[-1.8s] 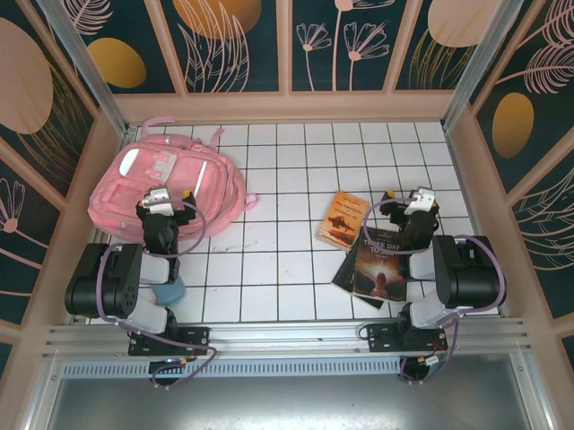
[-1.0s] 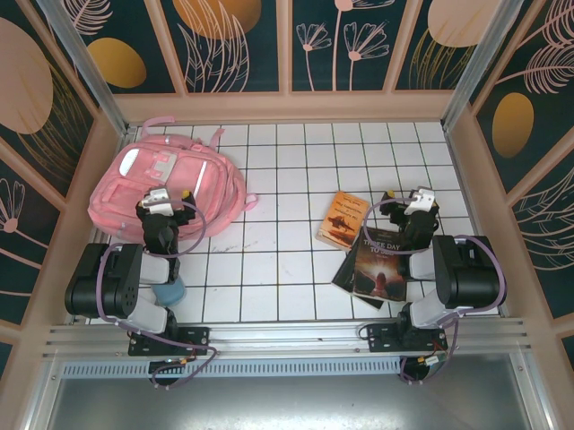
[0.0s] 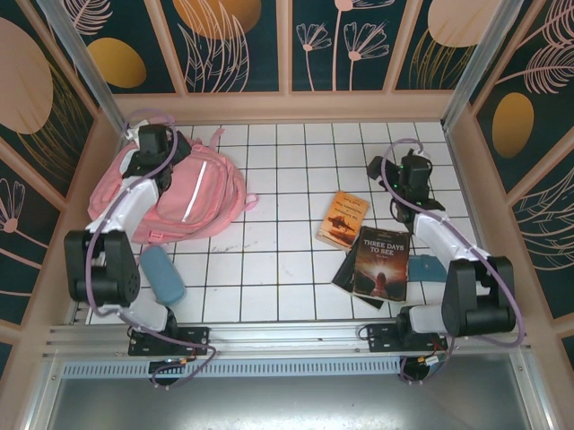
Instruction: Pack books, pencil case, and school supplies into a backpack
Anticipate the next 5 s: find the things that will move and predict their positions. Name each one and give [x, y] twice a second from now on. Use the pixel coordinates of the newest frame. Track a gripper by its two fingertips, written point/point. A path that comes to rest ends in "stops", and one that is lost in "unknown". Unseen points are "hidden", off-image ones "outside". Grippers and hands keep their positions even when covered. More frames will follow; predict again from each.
pink backpack: [169, 188] [169, 188] [178, 187] [203, 191] [228, 194] [248, 197] [246, 196] stops
robot's left gripper: [154, 156]/[180, 138] [170, 148]/[192, 131] [200, 153]/[223, 139] [276, 168]/[300, 162] [207, 182]/[222, 169] [206, 200]/[218, 189] [217, 168]/[234, 157] [232, 173]/[258, 171] [275, 202]/[292, 205] [268, 212]/[282, 217] [268, 211]/[281, 217]
robot's right gripper: [377, 162]/[403, 176] [346, 169]/[371, 180] [345, 171]/[369, 183] [344, 174]/[365, 184] [300, 167]/[318, 172] [291, 192]/[300, 194] [288, 205]/[301, 208] [316, 179]/[340, 186] [337, 182]/[360, 192] stops

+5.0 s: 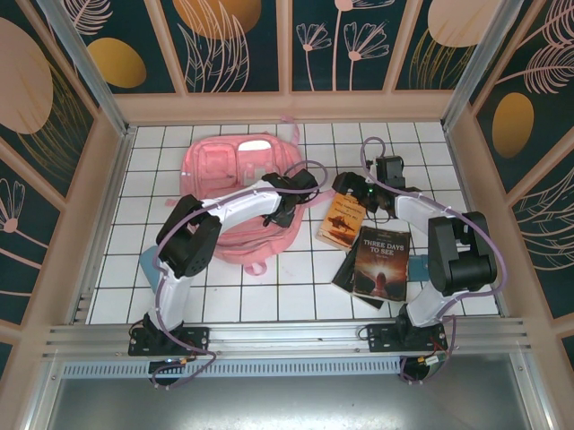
pink backpack: [242, 197] [236, 191] [231, 185] [229, 185] [229, 185] [229, 185] [230, 186] [230, 186] [232, 186] [240, 180] [246, 174]
robot's left gripper: [268, 211]/[281, 217] [268, 200]/[271, 201] [240, 178]/[243, 179] [238, 178]/[241, 178] [238, 177]/[241, 178] [238, 176]/[241, 177] [238, 176]/[241, 177] [238, 177]/[241, 178] [240, 177]/[243, 178] [261, 167]/[263, 167] [260, 161]/[279, 165]
robot's right gripper: [336, 184]/[357, 195] [331, 184]/[350, 188] [296, 175]/[305, 172] [283, 176]/[290, 172] [281, 182]/[287, 176] [280, 185]/[284, 180] [283, 187]/[286, 184] [285, 183]/[287, 181] [289, 186]/[289, 186] [288, 205]/[288, 205] [308, 182]/[308, 182]

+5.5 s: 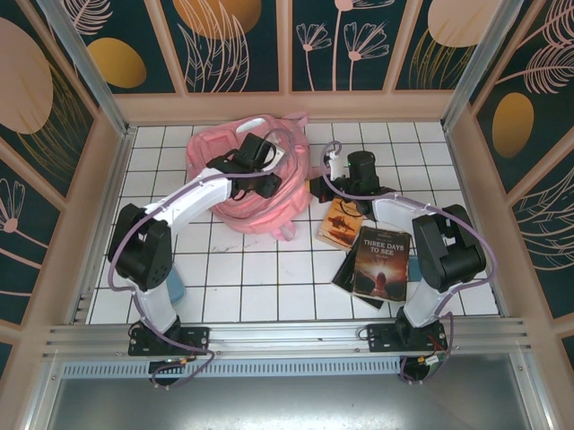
robot's left gripper: [266, 176]/[278, 183] [273, 180]/[277, 183] [273, 177]/[273, 178] [263, 172]/[263, 173] [259, 167]/[260, 167] [259, 165]/[260, 165] [259, 164]/[260, 165] [261, 160]/[262, 161] [268, 158]/[269, 158] stops
robot's right gripper: [308, 181]/[308, 181] [308, 178]/[308, 178] [302, 180]/[311, 175] [298, 187]/[306, 178] [299, 190]/[306, 183] [299, 189]/[301, 187] [299, 193]/[299, 192] [281, 203]/[281, 203] [268, 206]/[268, 205] [298, 182]/[311, 182] [289, 168]/[298, 175]

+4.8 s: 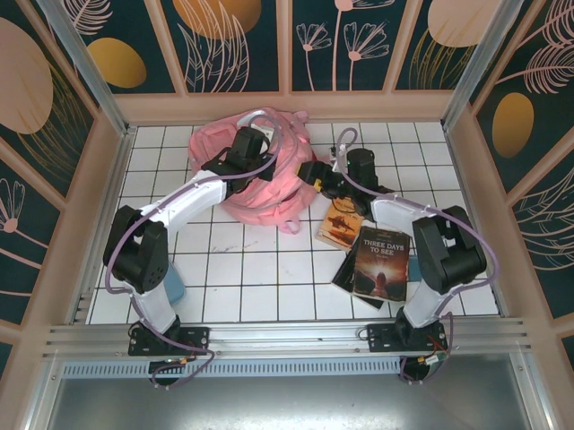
Three Days to See book: [381, 263] [381, 263] [381, 263] [381, 263] [381, 263] [381, 263] [381, 263] [381, 263] [381, 263] [376, 257] [367, 247]
orange paperback book: [343, 220] [343, 220] [343, 220] [343, 220] [343, 220] [343, 220] [343, 220] [343, 220] [343, 220] [335, 216] [321, 209]
robot's left gripper: [272, 157]/[272, 157] [251, 154]/[268, 154] [256, 205]/[271, 202] [264, 208]/[273, 206] [269, 206]/[269, 206] [240, 210]/[241, 210] [215, 204]/[215, 204] [189, 192]/[201, 184] [192, 186]/[211, 176] [242, 185]/[261, 179] [270, 188]/[287, 183]
robot's right gripper: [297, 170]/[309, 177] [280, 170]/[286, 176] [274, 163]/[278, 168] [273, 167]/[275, 170] [275, 169]/[275, 169] [286, 167]/[286, 168] [286, 168]/[286, 168] [284, 167]/[289, 172] [332, 183]/[353, 194] [359, 231]/[383, 244] [342, 204]/[363, 217]

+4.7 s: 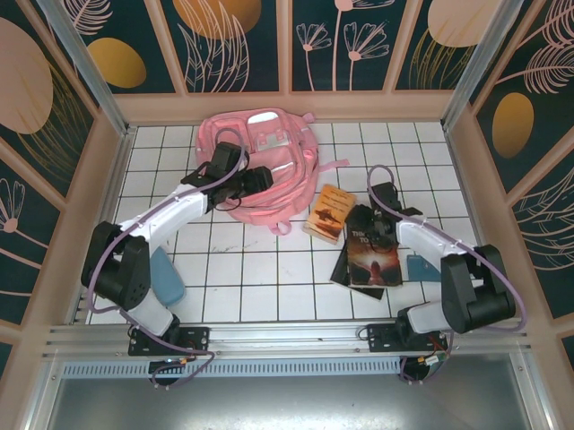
Three Days to See book: [373, 253] [363, 243] [363, 243] [360, 244] [360, 244] [351, 241] [342, 239] [337, 237] [337, 238] [333, 230] [318, 191]
orange paperback book: [329, 213] [316, 207] [316, 207] [310, 210] stops
robot's left gripper: [254, 184]/[272, 178] [288, 197]/[305, 192] [324, 221]/[338, 216] [330, 229]/[341, 225] [330, 231]/[344, 227] [333, 232]/[347, 226] [333, 220]/[344, 215] [308, 224]/[322, 218] [311, 247]/[326, 241] [316, 252]/[330, 247] [324, 242]/[325, 242]
robot's right gripper: [351, 220]/[372, 233] [358, 203]/[382, 217] [366, 220]/[384, 230] [367, 222]/[380, 230] [366, 223]/[379, 230] [366, 223]/[379, 230] [365, 224]/[374, 229] [346, 218]/[355, 222] stops

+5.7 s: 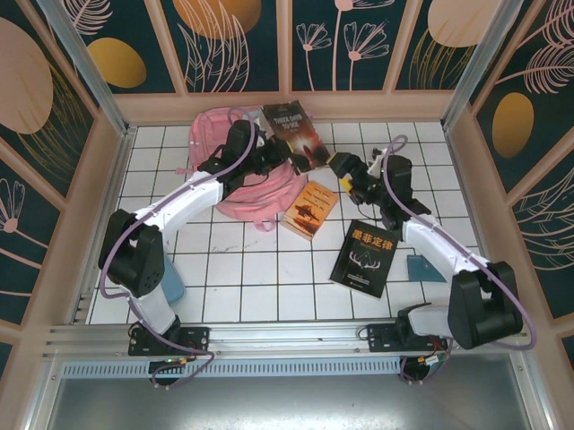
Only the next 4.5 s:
Three Days to See book: [296, 136] [300, 129] [305, 122] [322, 143] [348, 165] [352, 171] [352, 173] [343, 167] [331, 166] [302, 182]
robot's left gripper: [293, 149]/[294, 148] [299, 129]/[300, 128] [297, 134]/[298, 131] [272, 174]/[290, 165] [274, 186]/[290, 190] [280, 182]/[295, 190] [282, 182]/[295, 189] [287, 185]/[288, 185] [282, 144]/[283, 144] [290, 130]/[291, 130]
robot's right gripper: [329, 160]/[341, 177] [318, 129]/[317, 145] [320, 134]/[319, 137] [336, 152]/[337, 154] [356, 173]/[357, 174] [359, 179]/[361, 180] [360, 180]/[361, 182] [359, 182]/[361, 184] [340, 178]/[341, 179] [316, 190]/[318, 192]

